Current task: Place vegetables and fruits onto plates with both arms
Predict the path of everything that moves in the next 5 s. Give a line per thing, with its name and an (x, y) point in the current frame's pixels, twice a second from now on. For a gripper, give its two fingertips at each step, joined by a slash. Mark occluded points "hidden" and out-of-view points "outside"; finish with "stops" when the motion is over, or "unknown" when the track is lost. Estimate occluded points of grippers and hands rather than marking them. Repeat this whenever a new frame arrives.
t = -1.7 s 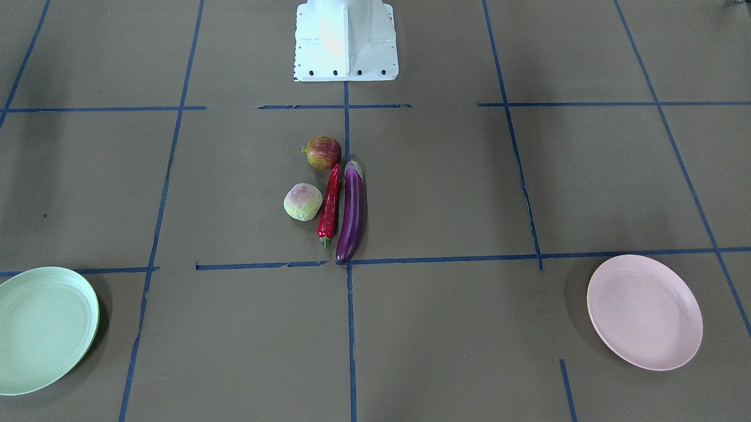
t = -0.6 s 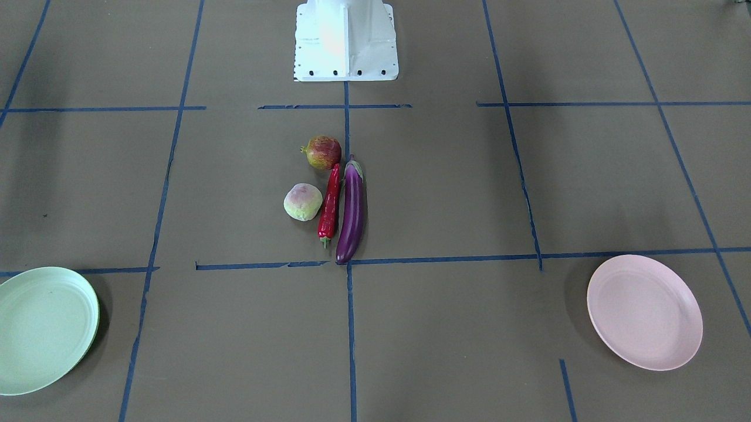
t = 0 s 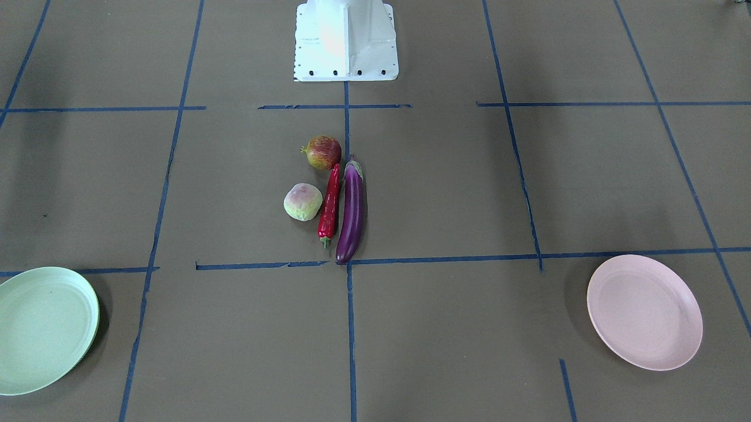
pale green-pink peach: (303, 202) (303, 202) (303, 202) (303, 202) (303, 202) (303, 202) (298, 202) (284, 202) (270, 203) (172, 242) (55, 289)
robot's left gripper: outside outside outside outside outside outside outside outside outside outside/(738, 111) (709, 150)/(670, 139)
robot's right gripper: outside outside (75, 164)/(32, 175) (194, 171)/(153, 180) (290, 183)/(248, 183) (314, 193)/(272, 189) (318, 203)/(277, 197) (323, 208)/(287, 203) (303, 206)/(266, 201) (201, 240)/(157, 236) (58, 299)/(6, 299)

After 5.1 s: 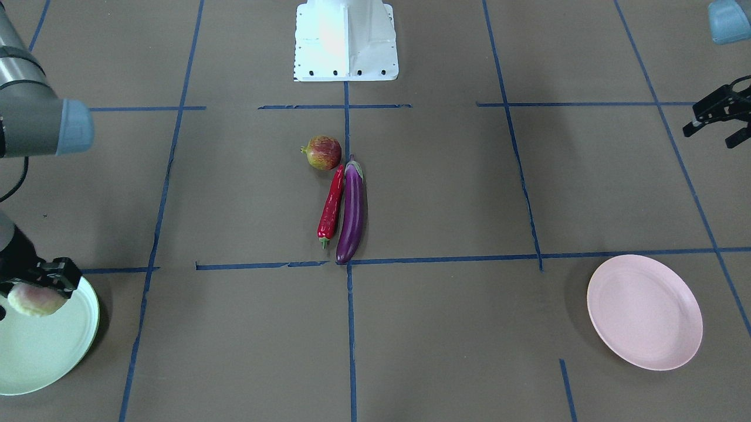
pale green-pink peach: (36, 297) hidden hidden hidden (4, 322) stops
purple eggplant: (351, 212) (351, 212) (351, 212) (351, 212) (351, 212) (353, 216) (364, 222) (473, 264) (576, 303) (620, 307) (664, 312)
robot's left gripper: (689, 158)/(650, 146) (544, 176)/(505, 163) (433, 193)/(393, 181) (384, 201)/(345, 191) (366, 212)/(332, 203) (362, 217)/(341, 212) (367, 225)/(351, 222) (468, 260)/(454, 261) (588, 300)/(573, 303) (668, 315)/(652, 317) (694, 313)/(659, 316)
robot's right gripper: (42, 306)/outside outside (11, 313)/outside (21, 313)/outside (34, 296)/outside (44, 272)/outside (68, 241)/(21, 248) (169, 173)/(129, 174) (245, 148)/(207, 147) (272, 140)/(235, 138) (300, 134)/(264, 128)

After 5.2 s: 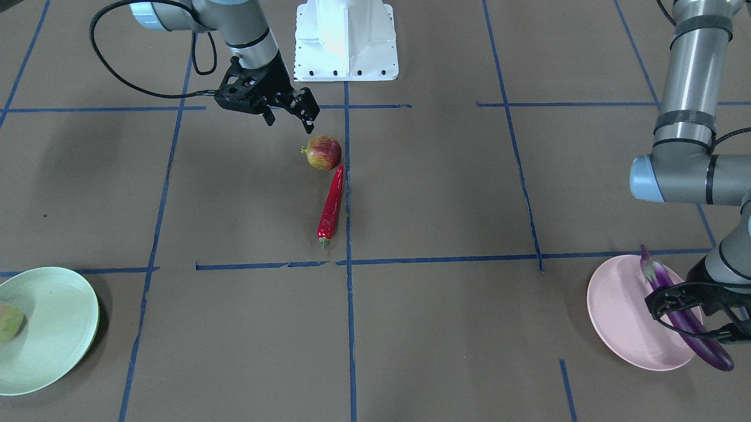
red-green pomegranate: (323, 152) (323, 152) (323, 152) (323, 152) (324, 153) (315, 156) (266, 170) (217, 183) (162, 212) (97, 267) (32, 322)
purple eggplant: (684, 314) (681, 316) (679, 317) (675, 318) (673, 318) stops
robot's left gripper: (701, 311)/(655, 315) (703, 311)/(654, 314) (703, 310)/(653, 313) (700, 308)/(651, 311) (700, 307)/(651, 309) (696, 303)/(648, 306) (628, 285)/(586, 293) (519, 258)/(479, 263) (439, 241)/(397, 239) (385, 229)/(342, 223) (353, 230)/(312, 224)
robot's right gripper: (314, 130)/(278, 123) (336, 137)/(300, 130) (340, 145)/(304, 138) (340, 151)/(303, 143) (344, 153)/(308, 146) (337, 151)/(308, 144) (298, 139)/(265, 133) (210, 188)/(172, 182) (111, 260)/(67, 253) (72, 309)/(29, 301) (47, 329)/(3, 321)

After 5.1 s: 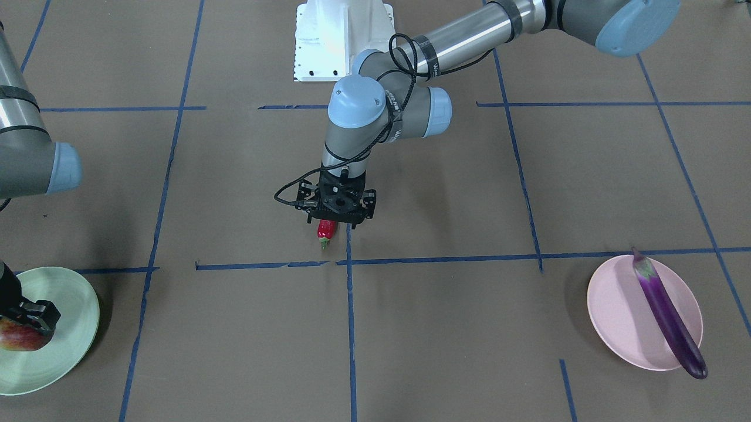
red-green pomegranate: (21, 331) (43, 340) (58, 347) stops
red chili pepper: (331, 205) (330, 205) (352, 216) (425, 250) (496, 278) (565, 291) (614, 302) (623, 307) stops
robot's left gripper: (350, 228)/(310, 223) (341, 224)/(306, 219) (334, 231)/(320, 229) (401, 265)/(386, 264) (526, 302)/(511, 304) (617, 315)/(600, 318) (633, 320)/(617, 323) (648, 325)/(630, 328) (704, 320)/(652, 321) outside/(711, 266) outside/(750, 206)
robot's right gripper: (45, 331)/(1, 323) (47, 331)/outside (43, 332)/outside (26, 316)/outside (24, 263)/outside (21, 228)/outside (18, 213)/outside (17, 208)/outside (11, 195)/outside outside outside

